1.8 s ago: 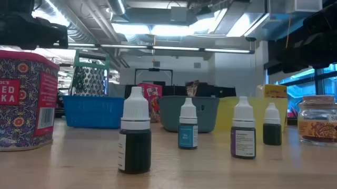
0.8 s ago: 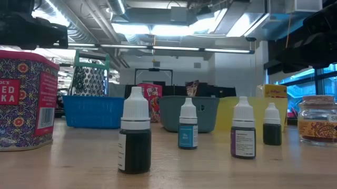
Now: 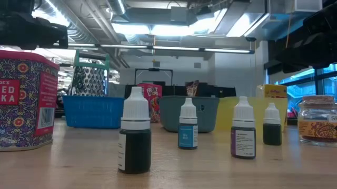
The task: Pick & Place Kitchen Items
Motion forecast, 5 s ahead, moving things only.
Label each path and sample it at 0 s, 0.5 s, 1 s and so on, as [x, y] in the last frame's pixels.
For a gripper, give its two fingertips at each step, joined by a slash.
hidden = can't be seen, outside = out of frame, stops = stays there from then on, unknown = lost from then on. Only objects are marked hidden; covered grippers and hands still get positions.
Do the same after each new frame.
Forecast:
robot's left gripper: [62, 34]/[62, 34] [62, 34]/[62, 34] [62, 34]/[62, 34] [62, 34]/[62, 34] [62, 34]/[62, 34] [62, 33]/[62, 33] [62, 33]/[62, 33] [61, 32]/[60, 32] [74, 38]/[74, 38] [82, 34]/[82, 34] [86, 40]/[86, 40]
robot's right gripper: [276, 57]/[276, 57] [276, 57]/[276, 57] [276, 57]/[276, 57] [276, 57]/[276, 57] [276, 56]/[276, 56] [277, 37]/[276, 37] [281, 0]/[280, 0] [274, 7]/[274, 8] [266, 23]/[262, 28] [265, 37]/[260, 41] [267, 30]/[261, 37]

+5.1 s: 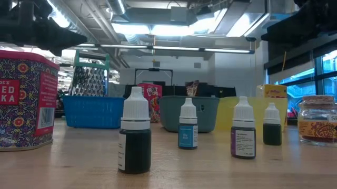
robot's left gripper: [87, 40]/[87, 40] [88, 36]/[88, 36] [88, 39]/[88, 36] [87, 46]/[89, 39] [87, 45]/[89, 38] [88, 42]/[88, 35] [89, 42]/[86, 34] [88, 44]/[85, 36] [88, 43]/[82, 34] [87, 42]/[80, 32] [88, 44]/[83, 35]
robot's right gripper: [267, 30]/[261, 37] [267, 32]/[262, 39] [268, 33]/[262, 40] [270, 36]/[261, 43] [274, 30]/[258, 39] [262, 33]/[249, 44] [261, 29]/[247, 44] [301, 51]/[292, 62] [313, 70]/[308, 75] [297, 60]/[294, 67] [296, 54]/[291, 63]

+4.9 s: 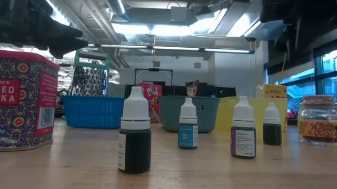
robot's right gripper: [300, 53]/[293, 63] [297, 50]/[292, 66] [281, 33]/[275, 56] [276, 35]/[272, 57] [310, 58]/[306, 69] [316, 75]/[312, 80] [318, 96]/[306, 97] [311, 106]/[300, 106] [305, 106]/[295, 106] [306, 110]/[295, 109] [308, 122]/[296, 118]

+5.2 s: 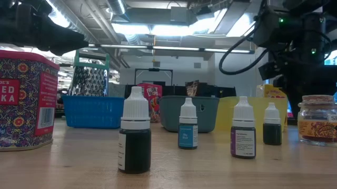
small gray cylindrical item: hidden hidden hidden hidden hidden hidden hidden hidden [275, 66] [221, 67] [192, 80]
robot's right gripper: [310, 123]/[298, 120] [311, 123]/[300, 120] [308, 123]/[298, 120] [309, 123]/[300, 121] [304, 122]/[298, 120] [304, 122]/[299, 120] [304, 121]/[301, 120] [310, 108]/[308, 108] [270, 59]/[268, 61] [214, 58]/[214, 61] [194, 78]/[194, 79]

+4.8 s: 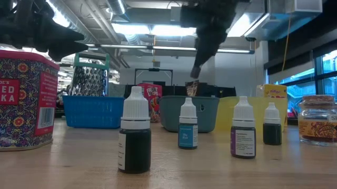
small gray cylindrical item: [195, 72] [187, 92] hidden hidden hidden hidden hidden hidden hidden hidden hidden
robot's left gripper: [88, 47]/[84, 38] [87, 49]/[80, 38] [86, 49]/[80, 39] [86, 50]/[80, 38] [86, 50]/[80, 38] [86, 49]/[79, 37] [86, 49]/[78, 37] [86, 49]/[78, 37] [85, 48]/[76, 35] [84, 45]/[73, 31] [84, 27]/[72, 9]
robot's right gripper: [196, 68]/[195, 70] [187, 89]/[187, 90] [187, 107]/[186, 107] [188, 109]/[188, 108] [192, 115]/[191, 115] [192, 117]/[191, 116] [188, 115]/[188, 114] [181, 97]/[181, 97] [191, 66]/[189, 68] [215, 53]/[211, 57] [247, 15]/[238, 25]

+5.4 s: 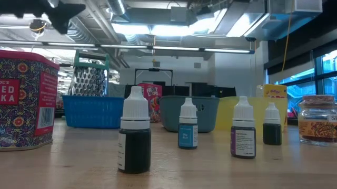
robot's left gripper: [86, 6]/outside [116, 3]/outside [163, 27]/[156, 23] [171, 63]/[159, 64] [182, 68]/[171, 71] [186, 67]/[172, 72] [182, 73]/[170, 75] [183, 77]/[168, 82] [184, 100]/[167, 107] [186, 104]/[169, 111] [185, 114]/[168, 121]

